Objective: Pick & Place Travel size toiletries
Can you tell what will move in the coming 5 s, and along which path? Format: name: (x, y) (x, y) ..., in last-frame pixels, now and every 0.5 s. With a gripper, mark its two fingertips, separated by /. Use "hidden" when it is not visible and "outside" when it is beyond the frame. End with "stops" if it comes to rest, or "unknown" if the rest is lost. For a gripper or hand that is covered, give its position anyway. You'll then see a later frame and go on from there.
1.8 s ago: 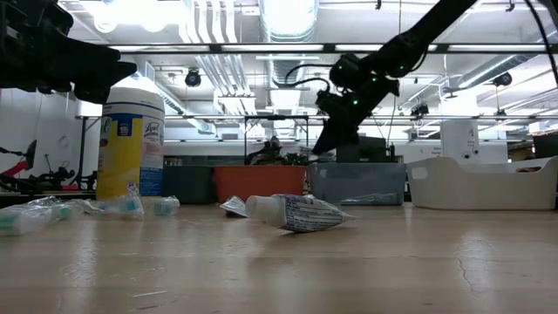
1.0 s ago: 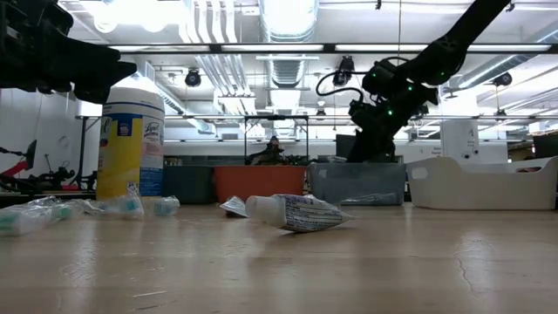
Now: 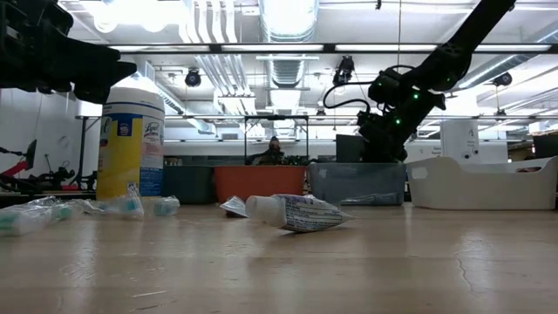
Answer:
small plastic-wrapped toiletry: (364, 184) (366, 197) stops
robot's right gripper: (358, 175)/(361, 176) (358, 175)/(362, 176) (357, 161)/(361, 163) (361, 130)/(362, 133) (380, 125)/(379, 129) (397, 107)/(394, 111) (410, 106)/(406, 110) (421, 104)/(418, 108) (428, 85)/(426, 89) (434, 83)/(428, 89) (442, 77)/(434, 83)

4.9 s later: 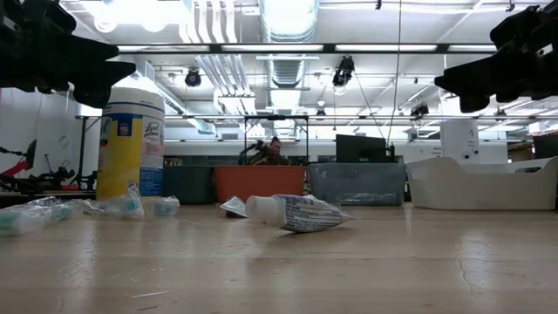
small toothpaste tube: (235, 207) (235, 207) (235, 207) (235, 207) (235, 207) (235, 207) (230, 205) (226, 205) stops
robot's left gripper: (131, 78)/(115, 64) (134, 66)/(122, 48) (170, 51)/(161, 43) (228, 86)/(220, 91) (267, 120)/(253, 130) (260, 154)/(244, 163) (253, 185)/(234, 196) (264, 180)/(255, 183) (245, 177)/(230, 178) (237, 201)/(220, 207) (232, 204)/(222, 207)

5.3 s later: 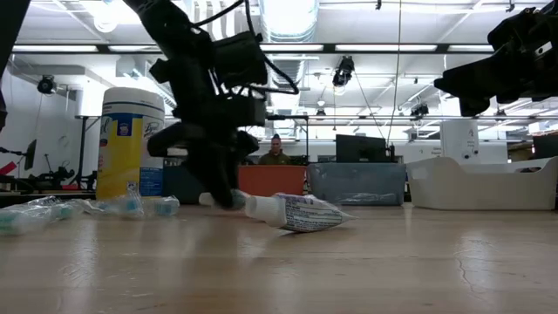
small toothpaste tube: (226, 200) (256, 177) (274, 159) (284, 148) (283, 150) (274, 159) hidden hidden hidden hidden hidden
robot's left gripper: (240, 196)/(235, 198) (265, 170)/(261, 172) (280, 151)/(277, 153) (288, 141)/(288, 143) (282, 141)/(284, 142) (275, 160)/(277, 161) (249, 164)/(253, 167) (239, 168)/(244, 171) (237, 160)/(247, 166) (274, 130)/(282, 132) (292, 122)/(295, 124)

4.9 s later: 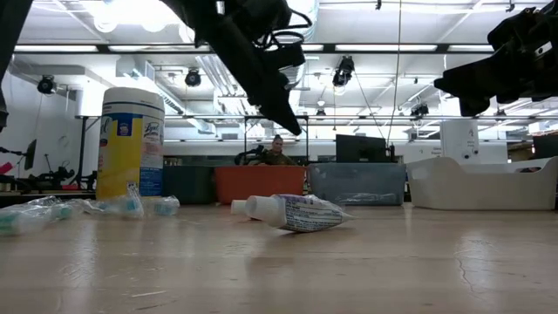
small toothpaste tube: (266, 209) (266, 209) (266, 209) (266, 209) (266, 209) (266, 209) (266, 209) (272, 178) (279, 146) (277, 125) (271, 115)
robot's left gripper: (293, 121)/(297, 123) (287, 139)/(291, 136) (276, 169)/(276, 166) (276, 169)/(279, 166) (276, 180)/(280, 175) (268, 198)/(272, 195) (274, 199)/(278, 202) (277, 197)/(279, 199) (284, 155)/(285, 155) (272, 106)/(276, 105) (264, 109)/(269, 108)

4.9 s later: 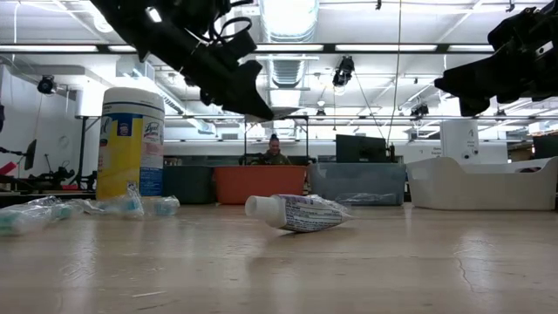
small toothpaste tube: (271, 114) (269, 116) (262, 124) (254, 148) hidden hidden hidden hidden hidden hidden hidden
robot's left gripper: (265, 109)/(269, 108) (262, 111)/(267, 111) (254, 120)/(260, 120) (249, 148)/(255, 149) (242, 153)/(250, 155) (255, 148)/(265, 150) (289, 123)/(297, 124) (307, 106)/(313, 108) (318, 100)/(322, 98) (318, 98)/(320, 92) (295, 127)/(295, 119)

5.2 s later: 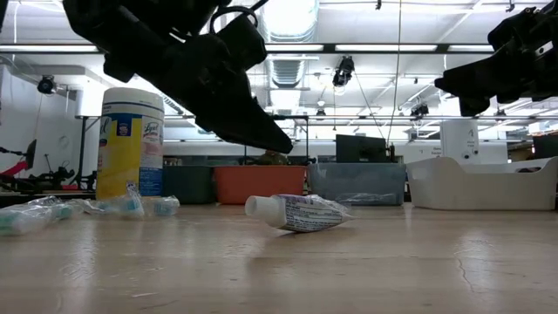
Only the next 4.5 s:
white printed toothpaste tube: (297, 213) (297, 213) (295, 216) (290, 215) (289, 214) (296, 214) (299, 149) (292, 104) (287, 125) (276, 138)
robot's left gripper: (293, 130)/(293, 122) (321, 114)/(324, 98) (329, 176)/(339, 172) (307, 201)/(316, 202) (307, 202)/(315, 204) (321, 191)/(324, 191) (326, 123)/(328, 122) (307, 80)/(310, 80) (297, 108)/(300, 108) (283, 126)/(285, 127)

